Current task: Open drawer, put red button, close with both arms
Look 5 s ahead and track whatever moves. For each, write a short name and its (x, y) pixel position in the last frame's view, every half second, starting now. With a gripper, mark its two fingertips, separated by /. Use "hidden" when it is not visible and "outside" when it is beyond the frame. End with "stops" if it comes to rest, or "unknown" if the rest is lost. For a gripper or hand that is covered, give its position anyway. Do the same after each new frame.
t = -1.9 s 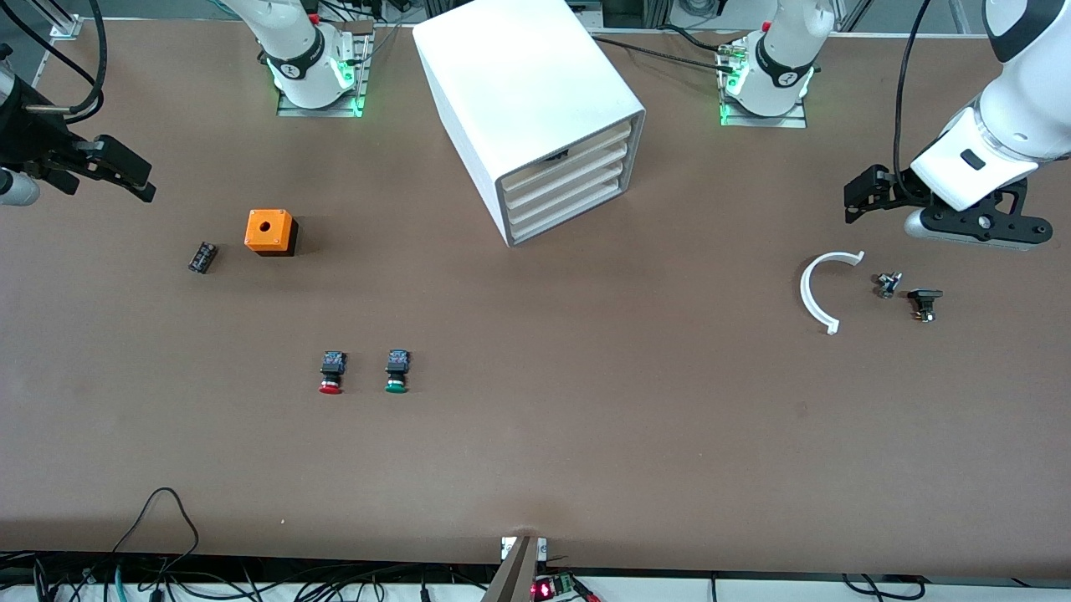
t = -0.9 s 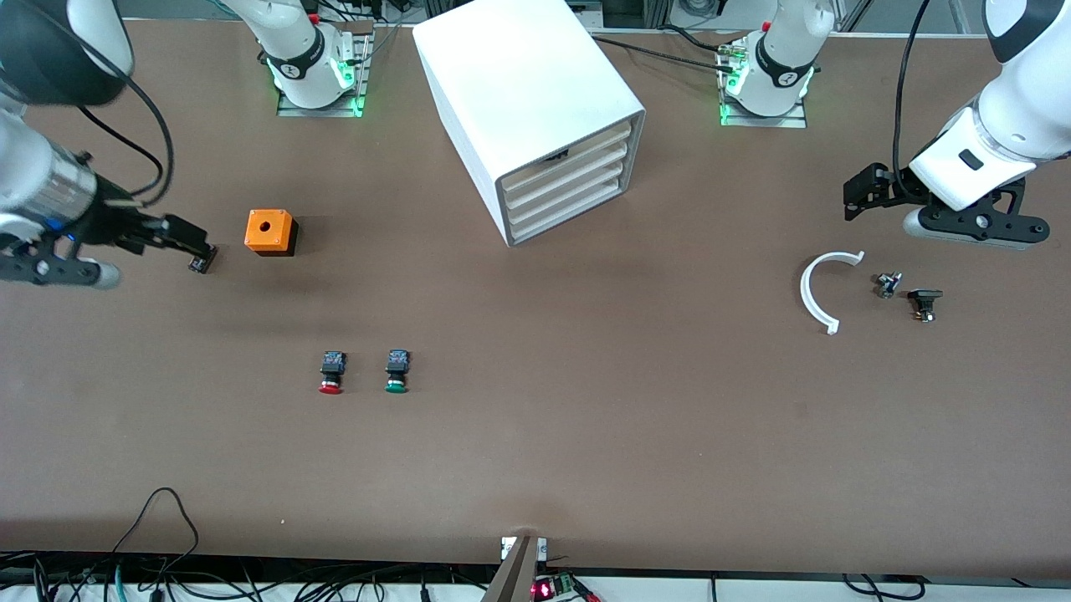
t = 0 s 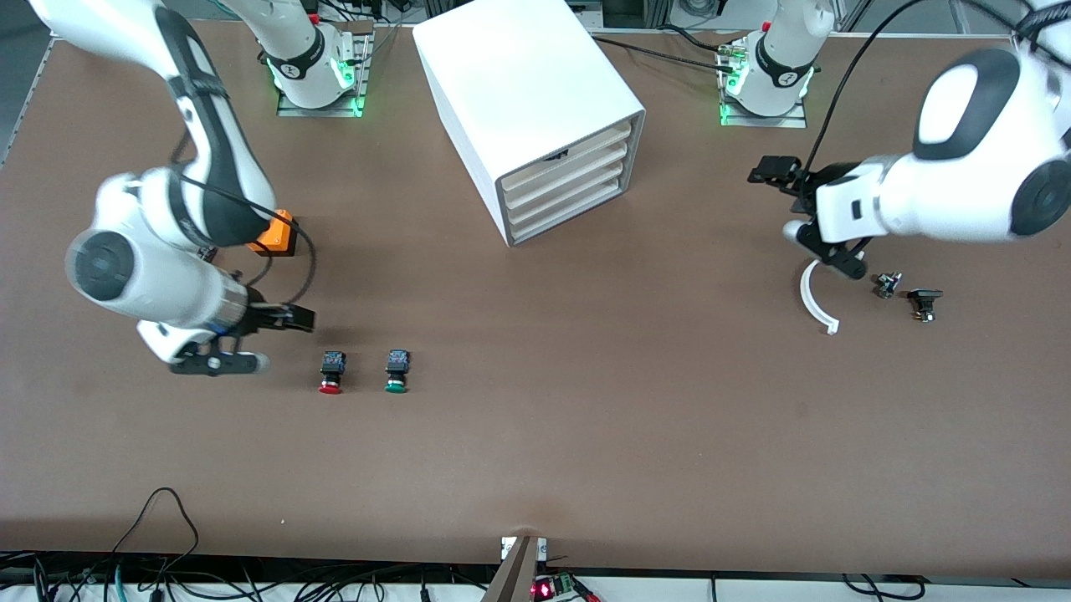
red push button: (333, 371) (333, 371) (333, 371) (333, 371) (332, 373) (312, 368) (308, 353) (363, 324) (446, 288) (538, 250) (567, 244)
white drawer: (544, 129) (544, 129) (544, 129) (544, 129) (544, 129) (545, 131) (555, 152) (577, 191) (587, 207) stops
robot's left gripper: (750, 177)/(790, 205) (685, 192)/(704, 222) (626, 176)/(634, 203) (602, 165)/(606, 188) (582, 163)/(583, 178) (580, 165)/(580, 169) (588, 183)/(588, 186) (620, 226)/(621, 229) (628, 242)/(631, 248) (648, 246)/(666, 258) (699, 242)/(739, 249)
robot's right gripper: (258, 328)/(308, 327) (298, 353)/(342, 349) (306, 362)/(348, 358) (318, 363)/(343, 361) (322, 365)/(340, 364) (308, 354)/(327, 355) (303, 332)/(325, 337) (357, 304)/(377, 317) (451, 271)/(467, 288) (547, 233)/(560, 251) (599, 232)/(607, 249)

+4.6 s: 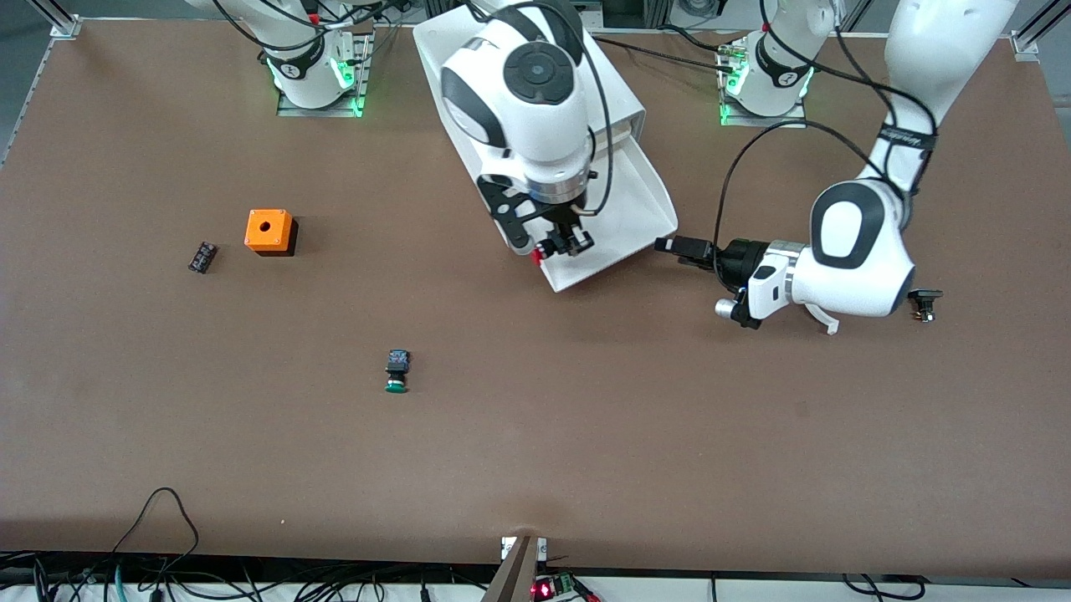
red push button: (552, 244) (569, 244) (587, 244) (595, 244) (595, 244) (596, 244) (596, 244) (596, 244) (596, 244) (596, 244) (581, 220)
white drawer: (587, 207) (587, 207) (587, 207) (587, 207) (587, 207) (587, 207) (587, 207) (587, 207) (587, 207) (587, 207) (574, 184)
robot's left gripper: (654, 245)/(676, 257) (706, 243)/(748, 249) (747, 259)/(798, 263) (766, 269)/(821, 273) (763, 272)/(817, 275) (746, 292)/(799, 290) (728, 294)/(780, 290) (721, 296)/(772, 288) (654, 301)/(699, 283) (614, 292)/(657, 277) (589, 262)/(631, 247)
robot's right gripper: (558, 232)/(569, 250) (601, 233)/(609, 250) (603, 233)/(611, 253) (597, 228)/(612, 269) (523, 264)/(540, 311) (416, 283)/(453, 320) (297, 307)/(343, 323) (190, 299)/(239, 308) (121, 234)/(180, 242) (110, 199)/(171, 206) (101, 206)/(163, 214)

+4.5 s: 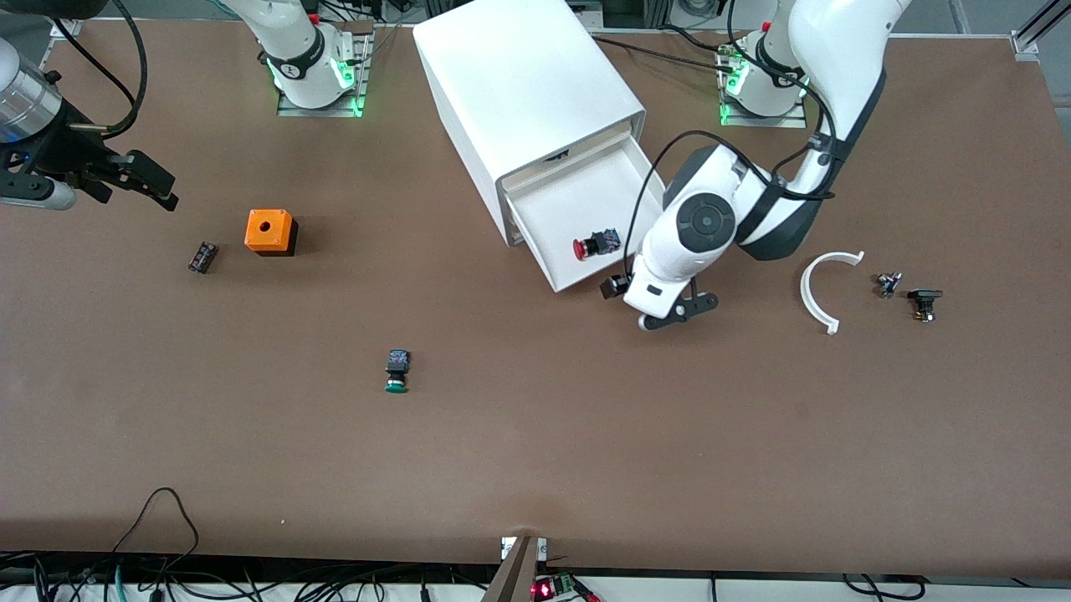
red push button: (596, 244) (581, 220) (566, 196) (555, 178) stops
white drawer: (587, 207) (574, 184) (561, 160) (548, 137) (544, 129) stops
robot's left gripper: (613, 292)/(656, 276) (588, 262)/(631, 247) (565, 225)/(607, 212) (553, 209)/(596, 196) (549, 199)/(591, 187) (561, 213)/(604, 198) (631, 262)/(678, 251) (740, 280)/(794, 280) (834, 259)/(900, 264) (908, 253)/(977, 257) (905, 213)/(974, 218)
robot's right gripper: (110, 199)/(171, 206) (101, 206)/(163, 214) (87, 245)/(153, 253) (85, 257)/(152, 265) (74, 251)/(142, 259) (76, 211)/(143, 219) (84, 220)/(150, 226) stops

